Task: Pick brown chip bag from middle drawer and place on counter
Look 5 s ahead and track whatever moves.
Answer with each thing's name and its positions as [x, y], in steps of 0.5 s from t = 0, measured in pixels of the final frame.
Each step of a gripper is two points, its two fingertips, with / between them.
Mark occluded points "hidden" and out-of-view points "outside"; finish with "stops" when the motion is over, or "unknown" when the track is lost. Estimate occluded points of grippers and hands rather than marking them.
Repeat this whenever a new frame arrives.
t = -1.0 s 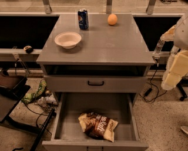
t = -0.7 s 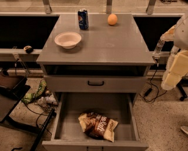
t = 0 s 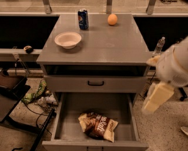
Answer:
brown chip bag: [98, 126] [98, 126] [98, 126] [98, 126] [98, 126] [98, 126] [98, 126] [98, 126] [98, 126] [95, 130] [95, 130]
robot gripper with yellow fingers: [146, 112]/[148, 63] [132, 133]/[138, 83] [125, 138]/[133, 90] [118, 136]/[128, 93] [110, 137]/[120, 99] [103, 137]/[112, 104] [98, 137]/[107, 109] [94, 136]/[102, 112] [90, 135]/[98, 115] [88, 136]/[94, 124] [89, 133]/[93, 124]

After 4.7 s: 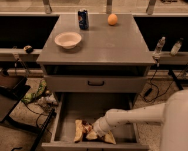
brown chip bag: [94, 132] [96, 129] [101, 117] [110, 102] [122, 85] [132, 63] [135, 44] [134, 34] [130, 34] [127, 34] [124, 37]
robot gripper with yellow fingers: [88, 138]/[92, 127] [90, 131]/[94, 122] [96, 118]/[100, 110] [105, 102]/[108, 94] [117, 83]/[119, 74] [127, 59]/[130, 49] [131, 39]/[133, 31] [130, 30]/[132, 22] [126, 29]/[128, 22] [122, 29]/[124, 22] [123, 31]/[126, 20]

